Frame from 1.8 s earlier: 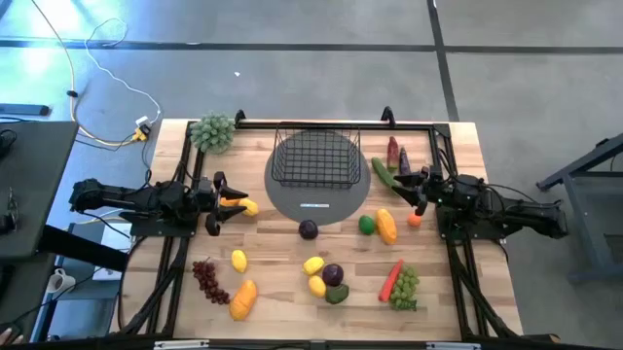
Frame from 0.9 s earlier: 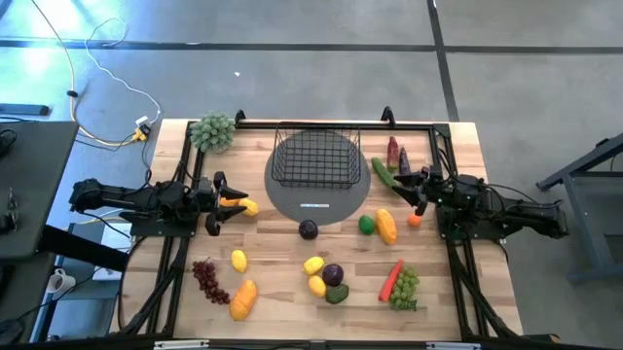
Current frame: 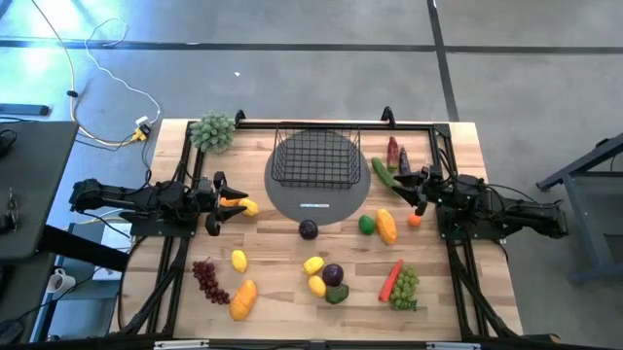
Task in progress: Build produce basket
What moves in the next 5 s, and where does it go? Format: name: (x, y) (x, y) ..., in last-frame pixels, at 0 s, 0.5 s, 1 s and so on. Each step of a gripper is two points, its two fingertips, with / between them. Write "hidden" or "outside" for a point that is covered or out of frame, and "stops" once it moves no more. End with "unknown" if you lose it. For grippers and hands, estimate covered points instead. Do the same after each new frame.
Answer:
robot's right gripper: (391, 186)/(393, 178) (391, 186)/(393, 178) (391, 186)/(393, 178) (391, 186)/(393, 178) (391, 186)/(393, 178) (393, 190)/(398, 184) (393, 202)/(402, 199) (384, 215)/(404, 209) (380, 221)/(401, 214) (378, 221)/(398, 216) (375, 223)/(393, 219)

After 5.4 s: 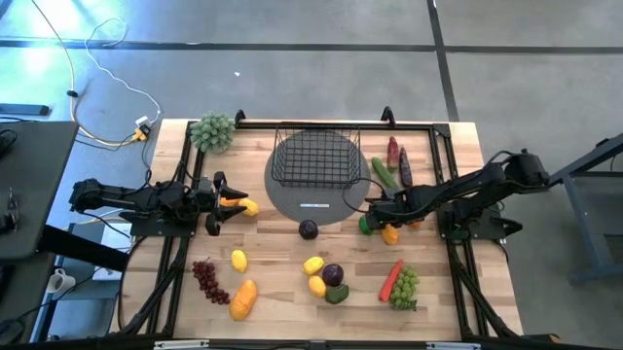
orange papaya: (387, 227) (385, 220) (378, 199) (364, 166) (349, 142) (343, 147) (338, 152) stops
robot's right gripper: (378, 223)/(391, 221) (378, 216)/(389, 214) (367, 194)/(378, 191) (352, 159)/(363, 155) (340, 140)/(350, 134) (331, 146)/(339, 141) (329, 145)/(338, 140) (327, 144)/(342, 137) (325, 141)/(339, 131) (327, 138)/(342, 126) (322, 151)/(336, 143)

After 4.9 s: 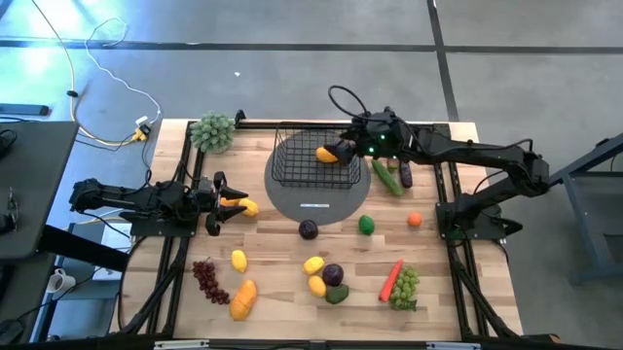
robot's left gripper: (249, 197)/(248, 208) (248, 196)/(247, 206) (245, 188)/(244, 196) (231, 174)/(226, 182) (225, 173)/(225, 181) (225, 177)/(227, 185) (232, 190)/(235, 199) (234, 192)/(238, 203) (221, 188)/(229, 198) (214, 192)/(224, 202) (215, 196)/(224, 208)
robot's right gripper: (324, 147)/(338, 138) (320, 161)/(334, 153) (319, 165)/(334, 157) (320, 166)/(335, 158) (322, 167)/(338, 159) (323, 167)/(339, 159) (324, 171)/(340, 162) (325, 173)/(341, 164) (329, 170)/(345, 160) stops

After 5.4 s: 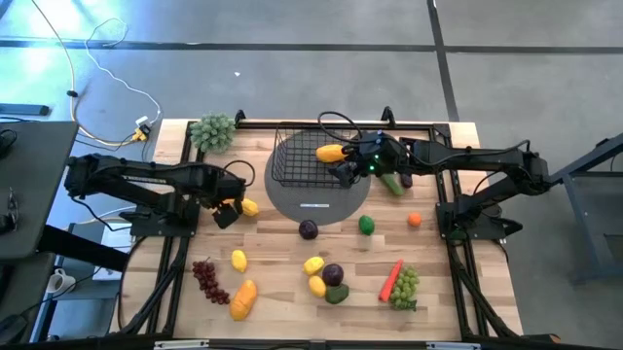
orange papaya: (224, 203) (224, 203) (224, 203) (226, 202) (230, 200) (235, 193) (245, 171) (269, 152) (290, 135) (299, 141) (304, 172)
robot's left gripper: (215, 199)/(223, 211) (218, 201)/(226, 214) (219, 201)/(227, 213) (219, 199)/(228, 210) (221, 197)/(226, 205) (229, 193)/(235, 201) (242, 174)/(248, 182) (264, 158)/(270, 166) (289, 140)/(295, 148) (292, 140)/(301, 151) (284, 136)/(295, 144)
robot's right gripper: (329, 170)/(343, 159) (328, 171)/(343, 160) (328, 174)/(342, 162) (329, 176)/(342, 165) (329, 176)/(343, 165) (329, 175)/(343, 164) (330, 170)/(345, 161) (330, 166)/(347, 157) (333, 157)/(350, 148) (340, 133)/(358, 124) (346, 116)/(365, 105)

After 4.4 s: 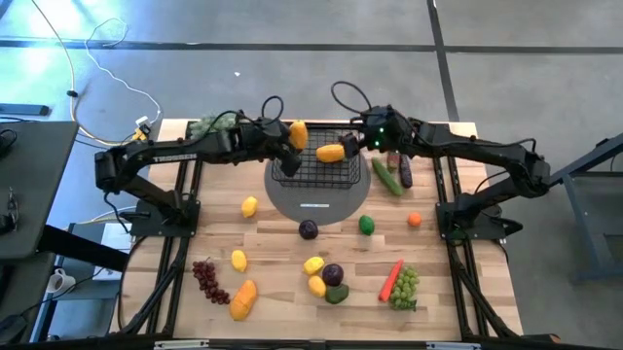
orange papaya: (298, 135) (303, 166) (304, 174) stops
robot's left gripper: (293, 140)/(301, 150) (286, 137)/(298, 146) (269, 136)/(280, 145) (257, 161)/(265, 174) (254, 187)/(258, 203) (253, 201)/(255, 218) (252, 204)/(255, 221) (251, 201)/(258, 215) stops
robot's right gripper: (339, 137)/(356, 129) (346, 117)/(364, 106) (344, 131)/(361, 121) (347, 164)/(365, 158) (356, 204)/(377, 200) (364, 232)/(386, 229) (357, 257)/(378, 247) (337, 286)/(342, 262) (340, 317)/(336, 289) (337, 317)/(333, 290) (336, 314)/(334, 288)

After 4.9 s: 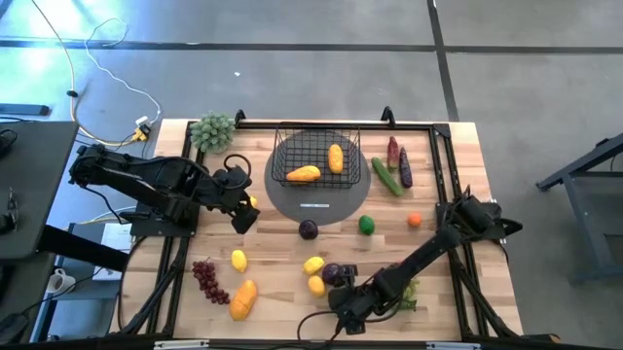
dark green avocado: (339, 294) (340, 294) (341, 293) (344, 295) hidden hidden hidden hidden (315, 142) (319, 153) (320, 154)
robot's left gripper: (250, 199)/(259, 212) (251, 199)/(259, 212) (251, 199)/(259, 212) (251, 200)/(258, 215) (253, 194)/(258, 210) (251, 183)/(256, 200) (242, 157)/(251, 173) (234, 141)/(246, 153) (232, 140)/(245, 148) (237, 150)/(250, 157) (241, 161)/(253, 168)
robot's right gripper: (337, 315)/(334, 289) (342, 310)/(342, 290) (343, 305)/(344, 295) (343, 314)/(346, 305) (330, 290)/(335, 281) (314, 241)/(320, 232) (309, 186)/(315, 178) (317, 150)/(322, 143) (312, 150)/(317, 143) (314, 158)/(318, 152) (314, 158)/(321, 146)

